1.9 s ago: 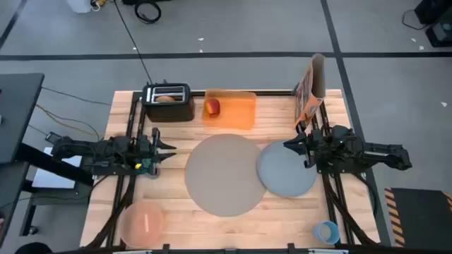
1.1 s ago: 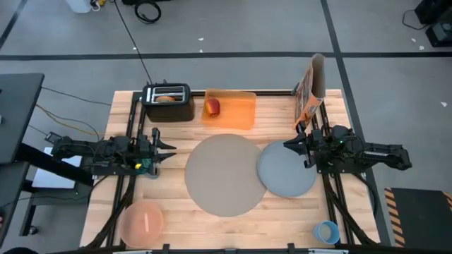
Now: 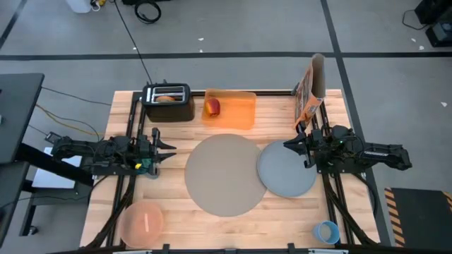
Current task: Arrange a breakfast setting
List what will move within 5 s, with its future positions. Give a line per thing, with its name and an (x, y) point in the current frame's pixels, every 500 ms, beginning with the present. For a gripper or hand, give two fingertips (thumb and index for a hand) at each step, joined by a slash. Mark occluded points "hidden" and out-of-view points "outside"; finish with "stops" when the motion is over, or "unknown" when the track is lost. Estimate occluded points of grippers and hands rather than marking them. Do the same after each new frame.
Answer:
robot's left gripper: (177, 149)/(177, 154) (177, 149)/(177, 154) (177, 149)/(177, 154) (177, 149)/(176, 154) (172, 139)/(171, 142) (195, 146)/(194, 150) (225, 165)/(224, 169) (252, 163)/(251, 167) (262, 172)/(259, 179) (261, 173)/(259, 179) (260, 175)/(256, 180)

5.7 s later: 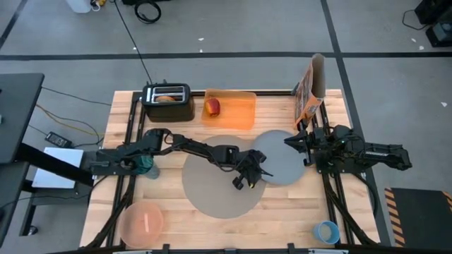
blue-gray plate: (278, 157) (262, 160) (237, 170) (215, 183) (215, 183) (215, 183) (209, 187) (197, 192) (194, 197) (194, 202) (194, 202)
robot's left gripper: (260, 178)/(260, 178) (256, 181)/(256, 181) (220, 192)/(220, 192) (189, 213)/(189, 213) (208, 208)/(206, 213) (210, 207)/(208, 214) (209, 209)/(209, 209) (190, 217)/(190, 217) (188, 230)/(188, 231) (188, 230)/(187, 236) (213, 214)/(212, 220)
robot's right gripper: (284, 142)/(284, 140) (283, 143)/(283, 141) (285, 148)/(284, 146) (285, 152)/(284, 151) (268, 161)/(267, 160) (260, 166)/(259, 165) (260, 167)/(259, 167) (261, 170)/(260, 169) (265, 179)/(264, 178) (246, 180)/(246, 179) (233, 169)/(233, 169)

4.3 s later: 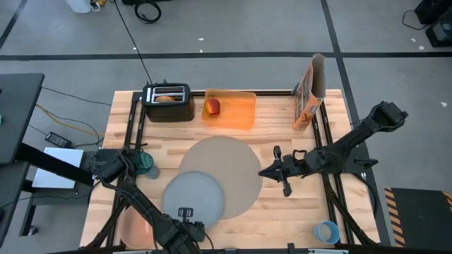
blue-gray plate: (194, 202) (194, 202) (194, 202) (203, 194) stops
round gray placemat: (220, 178) (220, 178) (220, 177) (229, 168) stops
robot's left gripper: (190, 232)/(189, 235) (202, 217)/(201, 223) (226, 208)/(224, 214) (215, 183)/(214, 190) (209, 175)/(209, 181) (207, 172)/(207, 179) (161, 167)/(166, 177) (128, 182)/(137, 187) (134, 199)/(141, 208) (138, 197)/(142, 207) (142, 204)/(143, 211)
robot's right gripper: (257, 174)/(257, 173) (235, 177)/(235, 176) (234, 164)/(234, 163) (242, 153)/(243, 152) (242, 158)/(242, 158) (239, 152)/(240, 148) (237, 154)/(239, 145) (232, 152)/(234, 144) (231, 152)/(232, 143) (230, 154)/(231, 145) (228, 153)/(229, 144)

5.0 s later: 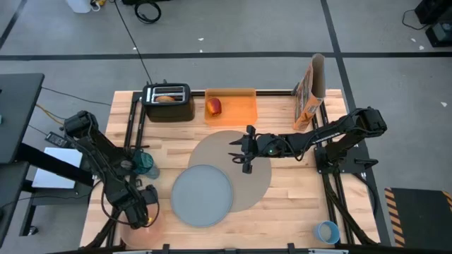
pink bowl: (141, 224) (143, 227) (169, 229) (207, 189) (226, 164) (232, 155) stops
robot's left gripper: (142, 204)/(143, 211) (144, 210)/(144, 210) (166, 207)/(166, 208) (203, 171)/(203, 171) (222, 146)/(222, 146) (225, 140)/(225, 140) (224, 140)/(224, 142) (222, 136)/(224, 140) (221, 150)/(220, 156) (208, 161)/(207, 167) (176, 177)/(175, 183)
robot's right gripper: (228, 153)/(229, 144) (228, 153)/(229, 144) (228, 153)/(229, 144) (254, 152)/(256, 143) (267, 153)/(269, 145) (272, 154)/(275, 145) (270, 155)/(273, 147) (273, 146)/(277, 137) (271, 147)/(276, 139) (239, 149)/(242, 139) (215, 136)/(222, 124)

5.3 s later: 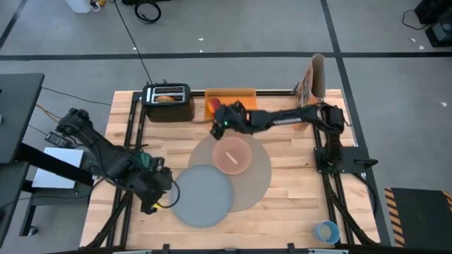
red apple: (214, 107) (214, 105) (215, 104) (216, 103) (216, 100) (219, 101) (223, 102) (227, 104) (231, 106) (234, 107) (237, 106)
human hand: outside outside outside (245, 249)/(247, 230) (249, 243)/(250, 225) (250, 241)/(251, 224) (249, 241)/(250, 224) (248, 241)/(248, 225) (251, 243)/(249, 226) (256, 245)/(251, 226) (261, 244)/(254, 224)
robot's left gripper: (167, 186)/(167, 192) (170, 186)/(169, 192) (171, 183)/(170, 190) (173, 181)/(172, 187) (175, 177)/(176, 183) (178, 173)/(179, 179) (178, 173)/(179, 179) (180, 172)/(180, 178) (180, 172)/(180, 178) (179, 176)/(179, 182) (181, 177)/(181, 184)
robot's right gripper: (213, 122)/(223, 111) (212, 109)/(219, 99) (223, 105)/(230, 95) (215, 104)/(222, 91) (216, 106)/(221, 95) (219, 102)/(223, 93) (219, 104)/(222, 94) (213, 103)/(216, 96) (228, 103)/(231, 93) (236, 108)/(235, 94) (234, 109)/(232, 96)

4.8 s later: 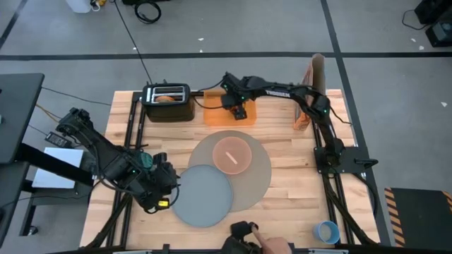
red apple: (236, 107) (238, 104) (239, 103) (241, 105) (241, 106) (241, 108) (240, 102) (247, 123) (238, 149) (225, 156) (224, 151)
human hand: (258, 246)/(253, 226) (264, 241)/(256, 221) (265, 236)/(257, 217) (267, 243)/(262, 222) (266, 242)/(260, 222) (265, 246)/(259, 227) outside outside outside outside outside
robot's left gripper: (180, 178)/(181, 185) (183, 172)/(184, 178) (184, 171)/(185, 177) (184, 171)/(185, 177) (184, 171)/(185, 177) (185, 171)/(186, 177) (187, 168)/(188, 175) (194, 173)/(195, 179) (208, 166)/(210, 173) (218, 149)/(219, 160) (223, 147)/(224, 156)
robot's right gripper: (233, 111)/(231, 99) (239, 109)/(235, 95) (240, 111)/(236, 97) (242, 112)/(240, 97) (243, 113)/(238, 99) (243, 120)/(240, 107) (237, 110)/(236, 97) (241, 135)/(240, 119) (230, 160)/(229, 142) (218, 166)/(218, 148) (215, 156)/(217, 139)

